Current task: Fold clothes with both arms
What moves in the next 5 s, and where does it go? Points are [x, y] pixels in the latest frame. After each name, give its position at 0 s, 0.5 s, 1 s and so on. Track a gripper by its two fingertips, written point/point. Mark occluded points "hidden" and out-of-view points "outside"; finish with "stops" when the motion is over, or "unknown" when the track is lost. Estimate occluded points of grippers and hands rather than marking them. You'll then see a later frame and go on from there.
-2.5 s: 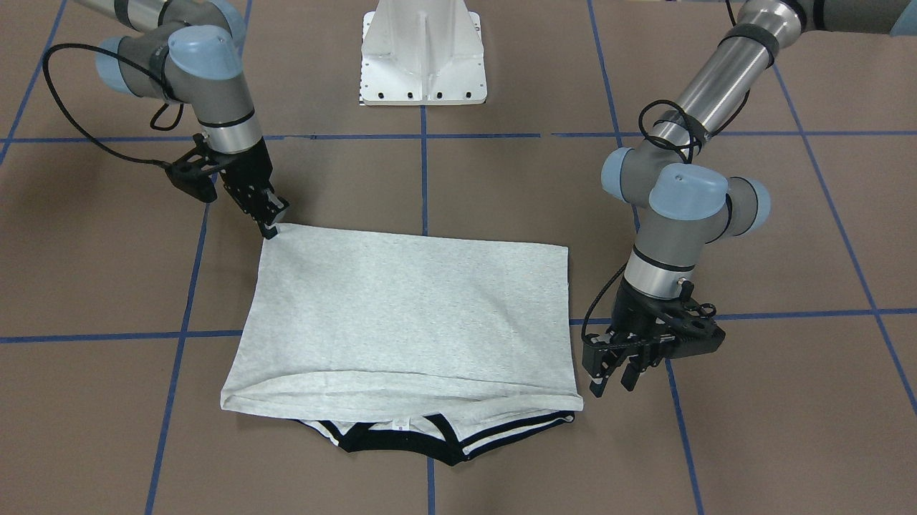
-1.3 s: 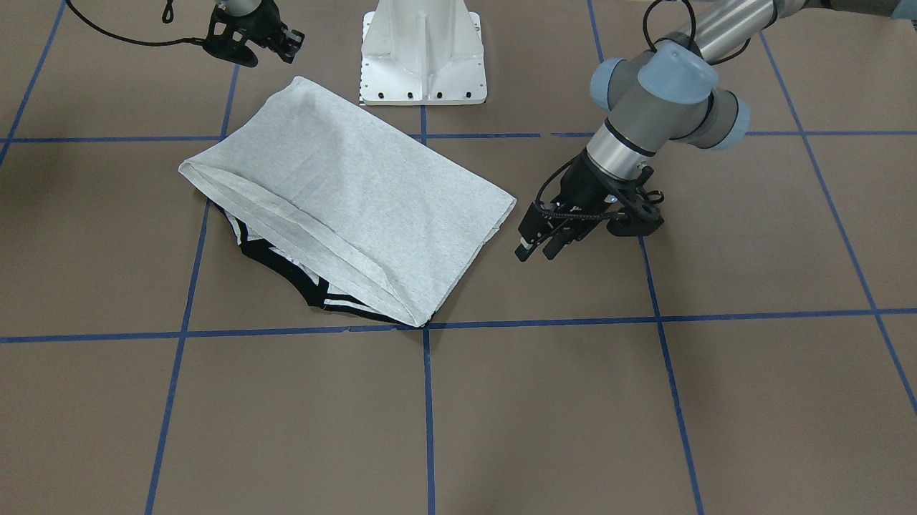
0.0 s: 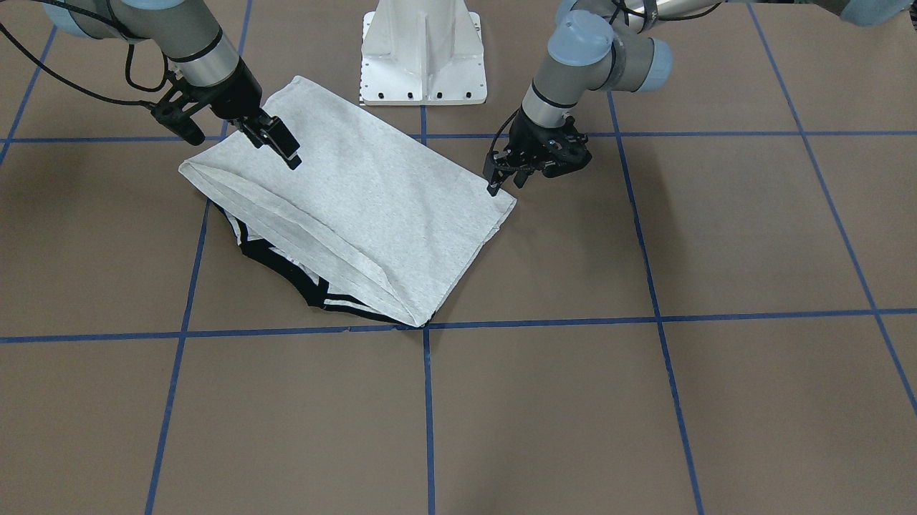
grey shirt with black striped trim: [348, 202] [348, 202] [364, 214] [383, 232] [408, 269] [434, 307] stops
robot's left gripper: [513, 189]/[488, 196] [505, 204]/[493, 208] [509, 218]/[508, 218] [538, 268]/[537, 268] [544, 376]/[542, 376] [546, 431]/[543, 432] [561, 413]/[531, 419] [564, 408]/[533, 414] [571, 399]/[540, 404] stops
robot's right gripper: [296, 166]/[264, 147] [296, 168]/[264, 149] [297, 167]/[265, 148] [297, 168]/[264, 149] [296, 174]/[264, 155] [313, 181]/[280, 163] [353, 190]/[318, 175] [371, 177]/[333, 166] [367, 174]/[349, 174] [362, 177]/[351, 178] [353, 179]/[353, 179]

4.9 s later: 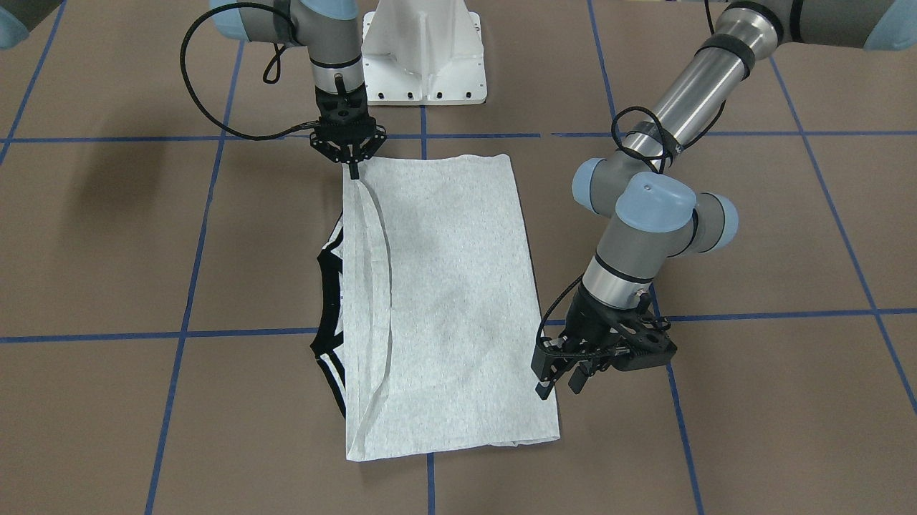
robot's left gripper: [571, 394]/[540, 399] [568, 391]/[537, 396] [567, 391]/[536, 396] [567, 390]/[536, 396] [567, 390]/[536, 395] [567, 390]/[535, 395] [567, 359]/[535, 362] [535, 267]/[505, 270] [531, 224]/[503, 225] stops
robot's right gripper: [355, 178]/[355, 178] [336, 178]/[336, 178] [327, 174]/[327, 174] [340, 172]/[318, 171] [359, 167]/[323, 156] [356, 173]/[330, 153] [366, 179]/[341, 155] [367, 184]/[342, 160] [371, 188]/[346, 164] [371, 191]/[348, 168] [363, 189]/[355, 180]

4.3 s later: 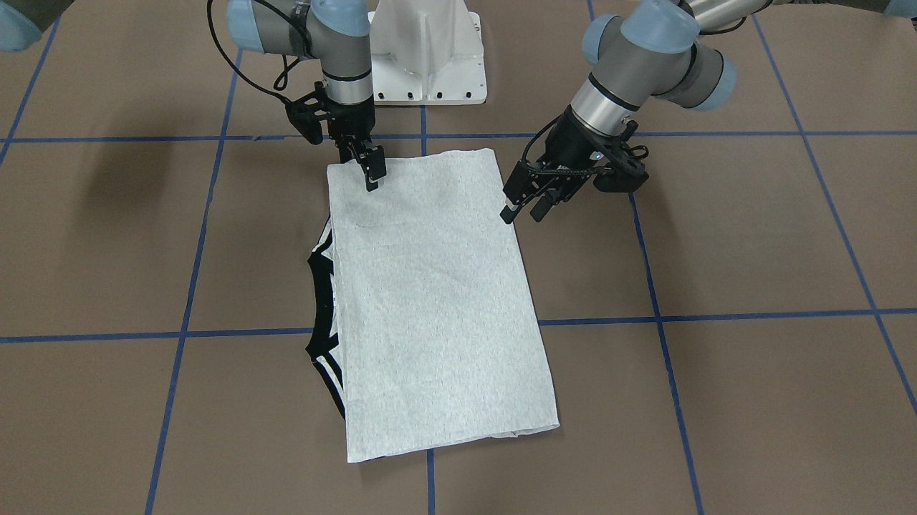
grey shirt with black striped trim: [426, 306] [426, 306] [425, 304] [424, 299] [422, 292] [421, 290] [420, 282] [418, 262] [417, 232] [417, 197] [418, 205]
robot's left gripper: [531, 222]/[503, 223] [530, 220]/[502, 221] [527, 217]/[499, 219] [503, 184]/[479, 191] [498, 150]/[472, 160] [498, 142]/[474, 153] [486, 148]/[484, 149] [487, 125]/[486, 126] [478, 84]/[477, 84] [470, 45]/[469, 46] [472, 56]/[471, 56]
robot's right gripper: [371, 190]/[347, 165] [367, 191]/[351, 175] [362, 183]/[360, 180] [363, 173]/[361, 171] [364, 167]/[362, 164] [365, 166]/[362, 163] [366, 163]/[363, 161] [365, 146]/[362, 144] [367, 110]/[364, 108] [360, 78]/[358, 76] [353, 96]/[351, 94]

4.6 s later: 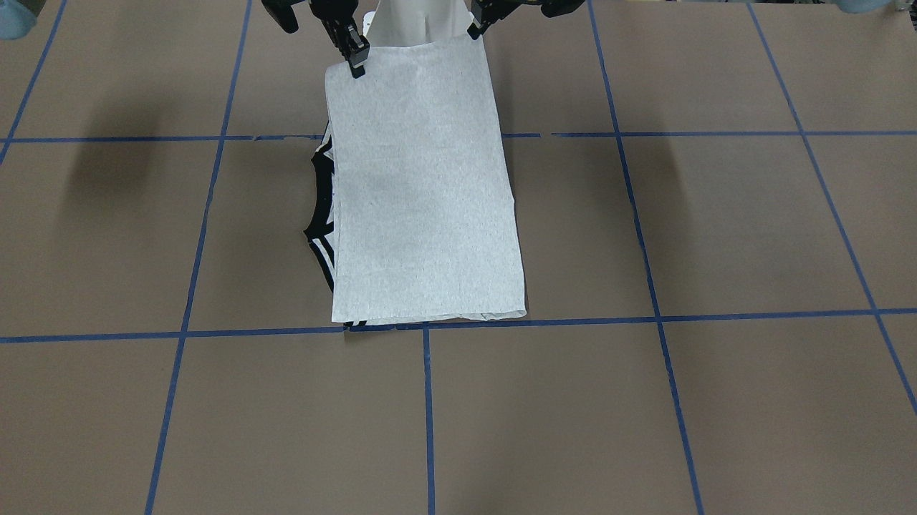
grey shirt with black striped trim: [417, 190] [419, 209] [421, 228] [423, 248] [421, 252] [420, 256] [420, 256] [420, 256] [420, 256] [420, 256] [426, 260]
robot's left gripper: [469, 40]/[468, 40] [472, 69]/[472, 69] [480, 141]/[479, 141] [500, 213]/[499, 213] [521, 283]/[512, 286] [555, 321]/[523, 329] [561, 322]/[527, 327] [537, 298]/[511, 301] [511, 265]/[495, 266] [505, 259]/[492, 260] [503, 267]/[503, 267]
robot's right gripper: [359, 78]/[357, 76] [355, 103]/[353, 101] [360, 163]/[357, 161] [366, 214]/[363, 212] [372, 278]/[364, 272] [358, 357]/[319, 333] [315, 378]/[267, 352] [292, 375]/[245, 348] [284, 375]/[237, 348] [283, 374]/[236, 347] [277, 370]/[230, 344]

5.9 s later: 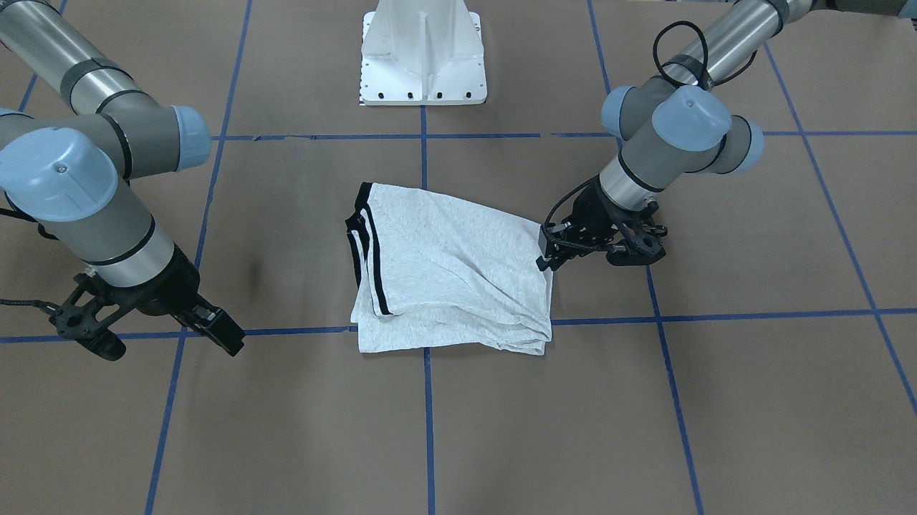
grey shirt with black striped trim: [449, 273] [449, 273] [449, 273] [449, 273] [449, 273] [458, 266] [468, 257] [464, 246] stops
robot's left gripper: [545, 270]/[541, 270] [569, 264]/[538, 265] [567, 264]/[535, 264] [543, 254]/[512, 253] [539, 250]/[511, 247] [538, 240]/[537, 240] [535, 205]/[534, 205] [521, 173]/[516, 172] [563, 167]/[525, 159] [605, 176]/[559, 162] [542, 207]/[529, 204]
robot's right gripper: [237, 349]/[193, 323] [230, 345]/[187, 319] [218, 326]/[175, 300] [217, 324]/[174, 299] [220, 323]/[177, 297] [226, 319]/[183, 294] [230, 317]/[186, 292] [231, 315]/[187, 290] [228, 295]/[184, 270] [209, 278]/[163, 256] [202, 276]/[155, 255]

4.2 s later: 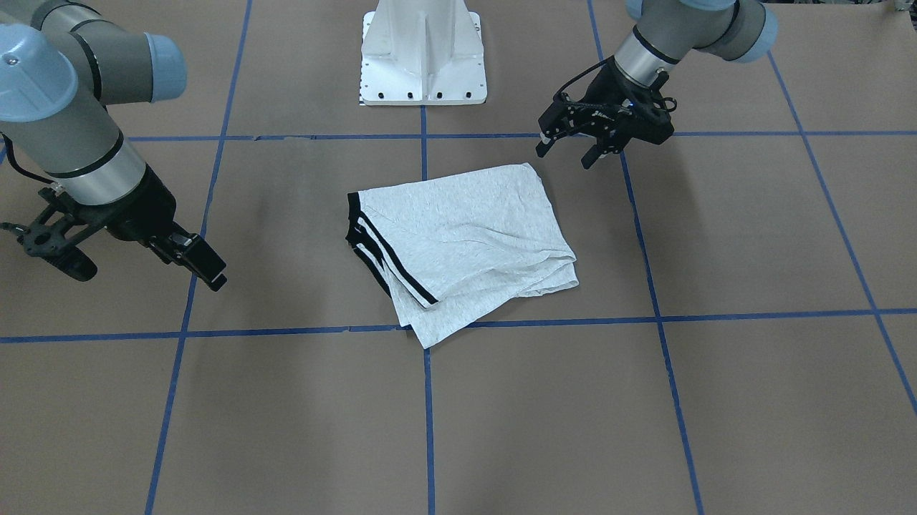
robot's left gripper: [580, 169]/[538, 158] [596, 182]/[552, 168] [525, 215]/[522, 215] [510, 213]/[510, 213] [529, 191]/[528, 191] [531, 168]/[531, 168] [559, 145]/[559, 145] [625, 168]/[625, 168] [759, 200]/[749, 197] [891, 218]/[849, 207] outside/[891, 205]
robot's right gripper: [220, 286]/[176, 261] [205, 277]/[159, 255] [201, 277]/[155, 256] [202, 277]/[155, 256] [202, 277]/[155, 256] [201, 277]/[155, 256] [202, 277]/[155, 256] [163, 276]/[111, 260] [34, 263]/outside outside outside

